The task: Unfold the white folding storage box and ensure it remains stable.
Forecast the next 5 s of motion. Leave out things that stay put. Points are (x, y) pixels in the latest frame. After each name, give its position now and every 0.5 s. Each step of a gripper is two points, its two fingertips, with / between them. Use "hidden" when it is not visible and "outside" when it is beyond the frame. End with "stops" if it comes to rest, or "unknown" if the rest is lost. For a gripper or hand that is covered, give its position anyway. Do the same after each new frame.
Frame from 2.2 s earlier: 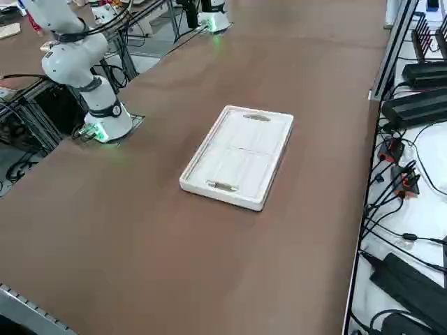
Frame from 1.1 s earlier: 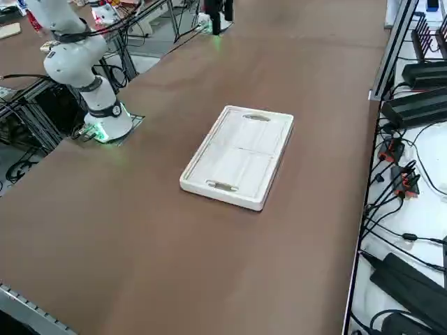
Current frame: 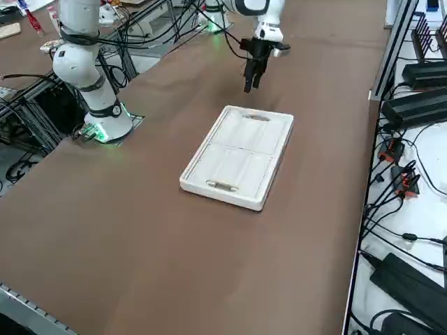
gripper: (247, 92)/(256, 88) (254, 104)/(262, 101) (256, 112)/(262, 110) (256, 114)/(261, 112) (255, 116)/(260, 115) (256, 117)/(259, 116) (256, 117)/(258, 116) (256, 116)/(258, 116) (256, 116)/(258, 115) (256, 115)/(258, 115) (257, 110)/(259, 110)

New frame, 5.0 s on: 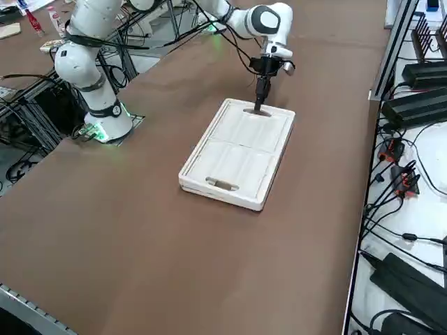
white folding storage box: (238, 154) (237, 151) (237, 149) (236, 146) (236, 144) (238, 142) (239, 140) stops
gripper: (257, 110)/(259, 110) (257, 106)/(258, 107) (257, 100)/(258, 102) (258, 93)/(259, 96) (258, 88)/(258, 91) (260, 84)/(261, 88) (263, 79)/(264, 83) (264, 74)/(265, 78) (264, 74)/(265, 78) (262, 73)/(263, 77) (261, 72)/(261, 76)

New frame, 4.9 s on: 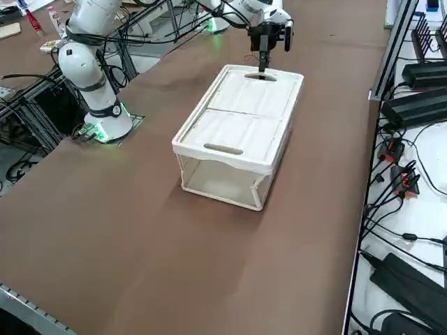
gripper: (261, 72)/(262, 76) (259, 70)/(259, 75) (256, 70)/(257, 74) (256, 69)/(256, 74) (256, 69)/(256, 74) (255, 69)/(256, 74) (255, 69)/(255, 74) (254, 67)/(255, 73) (253, 59)/(254, 72) (255, 34)/(258, 56) (255, 29)/(259, 49)

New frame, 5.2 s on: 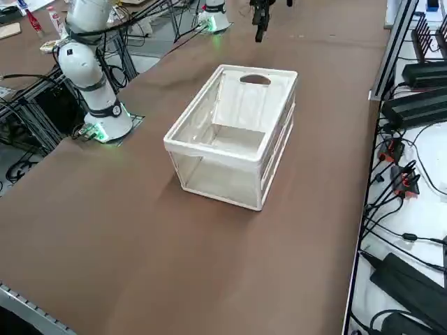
gripper: (255, 23)/(258, 39) (255, 22)/(257, 27) (252, 60)/(253, 58) (252, 84)/(252, 83) (253, 96)/(253, 96) (251, 104)/(252, 103) (256, 101)/(256, 101) (261, 102)/(261, 102) (260, 101)/(260, 101) (243, 118)/(243, 117) (228, 140)/(228, 140)

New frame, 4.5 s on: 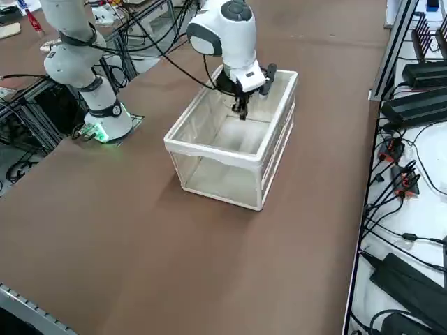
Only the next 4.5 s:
gripper: (243, 118)/(243, 117) (228, 140)/(228, 140) (217, 153)/(218, 153) (210, 170)/(210, 170) (208, 173)/(208, 173) (215, 154)/(215, 153) (224, 101)/(224, 101) (217, 66)/(220, 62) (200, 48)/(213, 33) (190, 36)/(205, 20)

